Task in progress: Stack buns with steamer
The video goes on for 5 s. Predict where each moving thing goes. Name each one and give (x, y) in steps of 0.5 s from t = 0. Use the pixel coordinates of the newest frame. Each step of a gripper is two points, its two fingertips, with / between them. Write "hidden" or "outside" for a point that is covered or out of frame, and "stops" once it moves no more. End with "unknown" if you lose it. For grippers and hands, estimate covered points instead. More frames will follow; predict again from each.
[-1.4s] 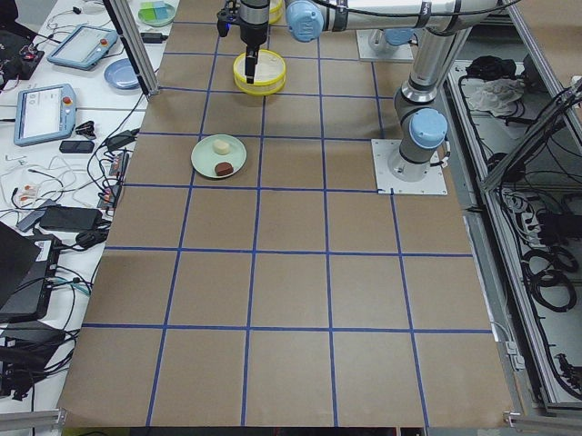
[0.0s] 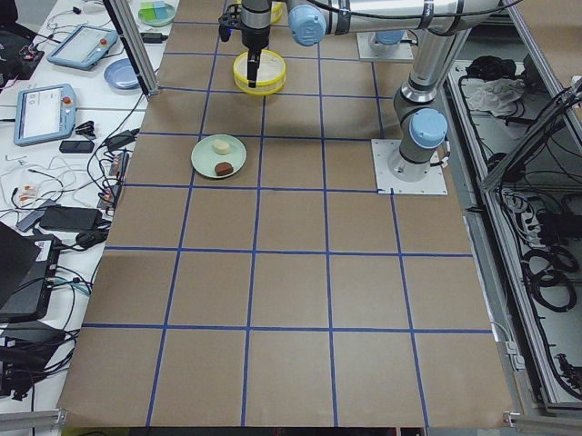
pale cream bun: (221, 146) (221, 146) (221, 146) (219, 144) (216, 140) (212, 136) (218, 111) (229, 78) (234, 62) hidden hidden
robot's left gripper: (252, 88)/(255, 69) (241, 105)/(243, 86) (220, 132)/(225, 113) (214, 148)/(221, 131) (220, 155)/(226, 142) (213, 145)/(214, 141) (213, 109)/(213, 106) (228, 78)/(228, 76) (246, 69)/(246, 67) (257, 79)/(257, 69) (258, 81)/(256, 62)

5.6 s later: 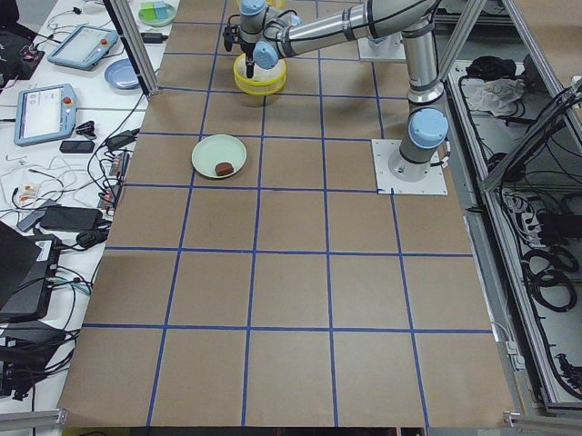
brown bun: (224, 169) (224, 169) (224, 169) (224, 169) (224, 169) (224, 169) (224, 168) (223, 161) (227, 127) (234, 99) (245, 80)
yellow steamer tier: (261, 1) (260, 20) (258, 39) (257, 50) (256, 54) (256, 55) (257, 56) stops
robot's left gripper: (251, 77)/(251, 59) (226, 101)/(231, 84) (219, 138)/(228, 120) (228, 161)/(237, 143) (229, 170)/(236, 153) (223, 174)/(229, 159) (222, 173)/(225, 166) (222, 163)/(223, 161) (225, 132)/(225, 130) (234, 95)/(234, 94) (244, 72)/(244, 71)
robot's right gripper: outside (264, 2)/(265, 0) (265, 30)/(265, 29) (265, 38)/(265, 37) (263, 42)/(264, 40) (264, 43)/(264, 42) (265, 44)/(265, 42) (265, 44)/(266, 43) (265, 44)/(266, 43) (263, 46)/(266, 36) (258, 20)/(262, 8)

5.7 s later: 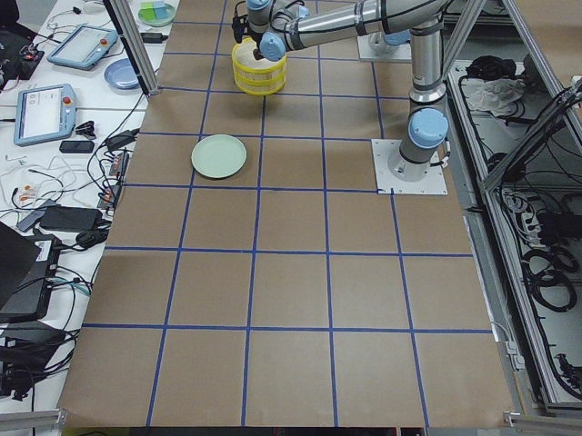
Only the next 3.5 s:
robot's left gripper: (261, 55)/(261, 53) (264, 61)/(263, 50) (263, 63)/(261, 42) (257, 63)/(258, 43) (251, 67)/(253, 49) (255, 73)/(256, 54) (268, 81)/(270, 63) (271, 84)/(273, 66)

